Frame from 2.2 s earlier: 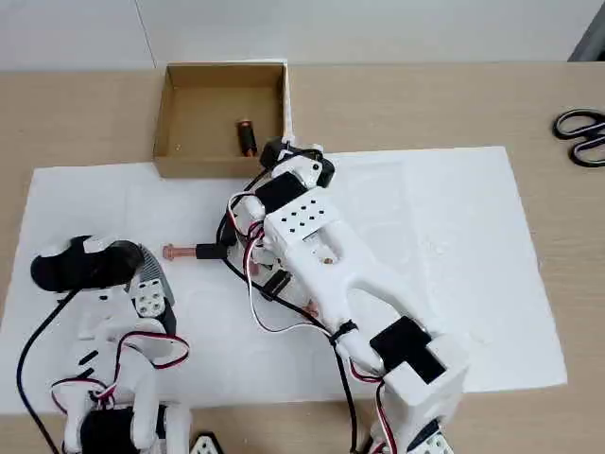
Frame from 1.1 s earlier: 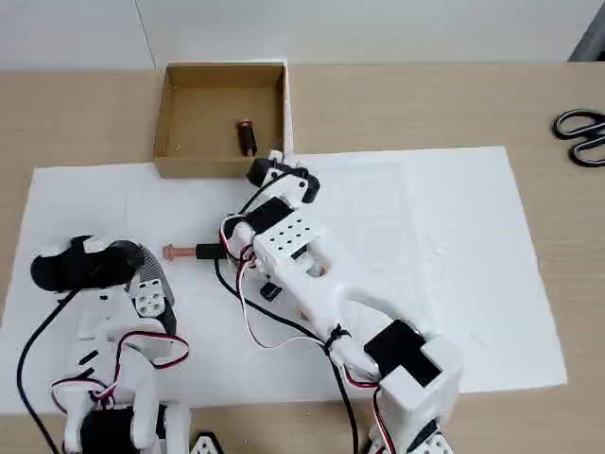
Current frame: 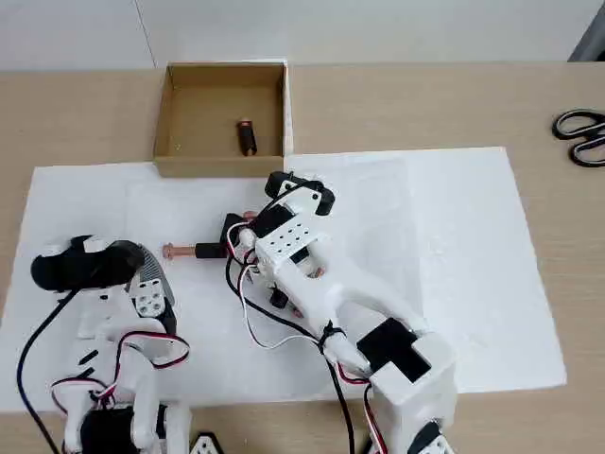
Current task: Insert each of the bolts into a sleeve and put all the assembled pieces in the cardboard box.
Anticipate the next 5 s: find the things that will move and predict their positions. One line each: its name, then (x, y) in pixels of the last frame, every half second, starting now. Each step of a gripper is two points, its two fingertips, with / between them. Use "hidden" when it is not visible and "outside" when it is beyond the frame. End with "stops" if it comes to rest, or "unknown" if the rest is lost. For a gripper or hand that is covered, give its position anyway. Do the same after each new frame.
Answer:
black sleeve: hidden hidden hidden hidden hidden hidden hidden (361, 277) (403, 255) (413, 249) (410, 251)
left gripper: (134, 244)/(141, 245) (134, 244)/(141, 245) (134, 244)/(141, 245) (131, 239)/(137, 239) (127, 233)/(134, 233) (123, 228)/(130, 229) (137, 238)/(144, 238) (167, 249)/(174, 250) (192, 240)/(200, 241) (218, 238)/(227, 239) (266, 253)/(279, 258)
right gripper: (274, 275)/(292, 263) (271, 272)/(289, 260) (268, 268)/(285, 255) (283, 267)/(302, 255) (299, 266)/(318, 255) (313, 266)/(332, 257) (324, 272)/(346, 265) (344, 270)/(370, 265) (386, 246)/(411, 243) (396, 238)/(421, 236) (394, 240)/(419, 238)

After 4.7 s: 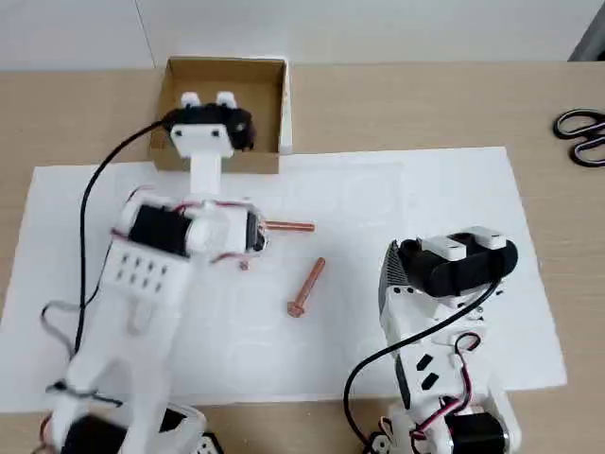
copper bolt: (306, 287) (306, 287) (306, 287) (304, 285) (299, 284) (297, 282) (296, 281) (296, 281) (296, 281) (294, 280) (297, 266)
left gripper: (231, 237)/(239, 239) (290, 264)/(306, 270) (291, 267)/(331, 290) (290, 271)/(331, 294) (289, 274)/(313, 288) (289, 276)/(304, 284) (288, 276)/(318, 298) (284, 273)/(328, 302) (279, 278)/(307, 305) (283, 283)/(296, 293) (288, 269)/(298, 276)

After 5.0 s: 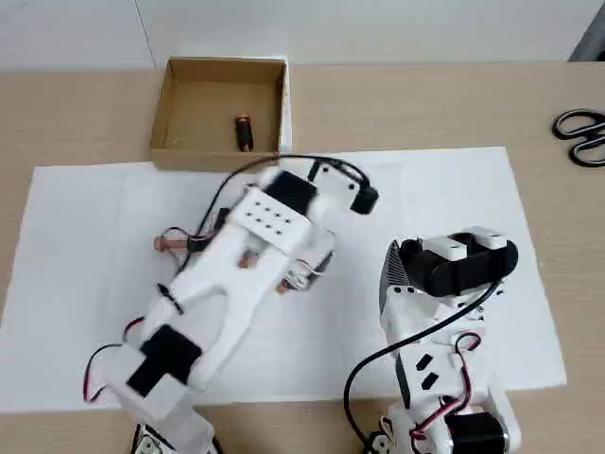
black sleeve: (410, 251) (410, 251) (410, 251) (409, 251) (412, 243) (457, 236) (475, 233) stops
copper bolt: (297, 266) (249, 240) (272, 268) (295, 295) (292, 284) stops
left gripper: (288, 269)/(298, 276) (236, 243)/(246, 252) (258, 266)/(262, 276) (279, 288)/(278, 301) (276, 278)/(275, 291) (276, 279)/(275, 292) (276, 277)/(273, 306) (279, 271)/(277, 311) (284, 258)/(286, 298) (288, 240)/(303, 272) (292, 221)/(329, 231)
right gripper: (394, 240)/(419, 238) (394, 240)/(419, 238) (394, 240)/(419, 238) (393, 240)/(419, 238) (396, 232)/(421, 230) (443, 221)/(469, 223) (461, 217)/(488, 220) stops

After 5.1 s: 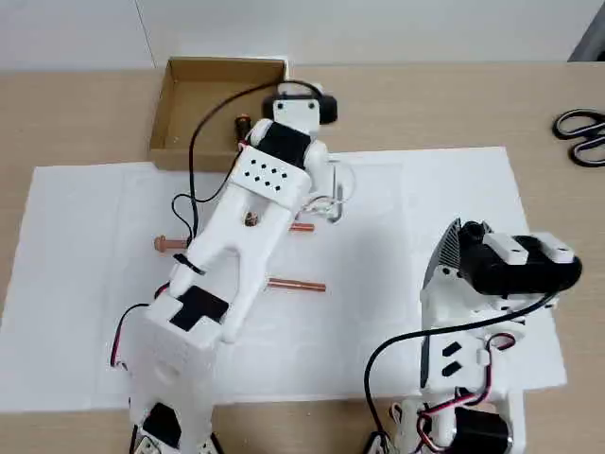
black sleeve: (472, 234) (468, 236) (465, 238) (463, 238) (463, 238) (463, 238) (463, 238) (463, 238) (463, 238) (452, 238) (440, 237)
copper bolt: (292, 285) (292, 285) (292, 285) (292, 285) (291, 289) (290, 295) (290, 295) (290, 295) (290, 295) (287, 273) (285, 252)
left gripper: (293, 217)/(334, 222) (267, 232)/(297, 253) (260, 254)/(281, 281) (260, 264)/(275, 290) (258, 265)/(270, 288) (257, 266)/(268, 287) (254, 262)/(267, 288) (262, 279)/(273, 305) (268, 287)/(275, 308) (269, 265)/(278, 278) (270, 243)/(280, 247)
right gripper: (458, 219)/(484, 222) (456, 221)/(481, 224) (453, 224)/(478, 227) (452, 225)/(476, 228) (452, 225)/(476, 228) (452, 225)/(476, 228) (452, 225)/(476, 228) (452, 225)/(476, 228) (452, 225)/(476, 228) (439, 225)/(464, 227) (427, 224)/(451, 226)

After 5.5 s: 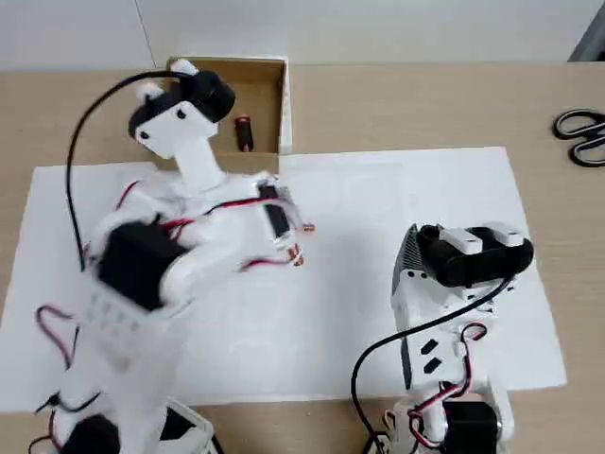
black sleeve: (428, 236) (409, 233) (384, 237) (364, 240) (346, 242) (328, 243) (323, 238) (319, 234) stops
copper bolt: (282, 230) (255, 238) (260, 213) (256, 192) (241, 180) (225, 168) (242, 173) (259, 179) (287, 176) (278, 193) (304, 216)
left gripper: (271, 221)/(283, 217) (241, 220)/(254, 217) (252, 198)/(269, 198) (248, 183)/(267, 181) (228, 176)/(248, 170) (207, 168)/(229, 159) (223, 171)/(248, 164) (239, 174)/(267, 170) (269, 172)/(299, 171) (261, 188)/(290, 188) (285, 208)/(315, 213)
right gripper: (414, 224)/(439, 225) (393, 220)/(417, 218) (368, 226)/(392, 220) (347, 231)/(369, 222) (329, 234)/(350, 222) (311, 236)/(331, 222) (306, 231)/(325, 216) (300, 226)/(320, 210) (299, 224)/(320, 208) stops

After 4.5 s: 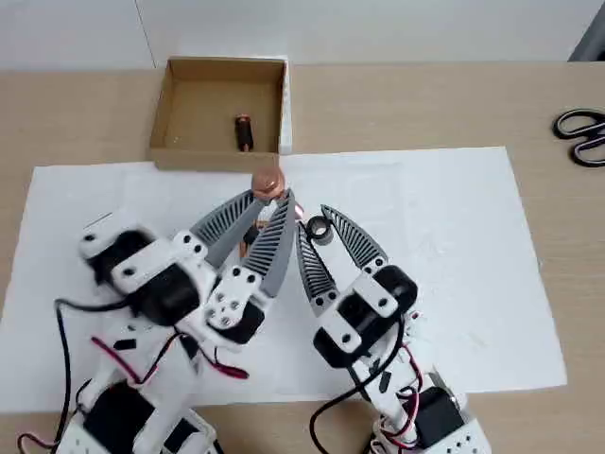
copper bolt: (278, 193) (304, 216) (304, 217) (310, 217) (315, 218) (319, 221) (320, 228) (319, 232) (317, 233) stops
left gripper: (261, 188)/(290, 188) (285, 208)/(315, 213) (285, 205)/(314, 213) (293, 207)/(320, 216) (301, 209)/(326, 219) (307, 212)/(331, 223) (308, 218)/(340, 235) (303, 215)/(338, 236) (300, 212)/(333, 235) (296, 202)/(330, 226) (250, 172)/(294, 187)

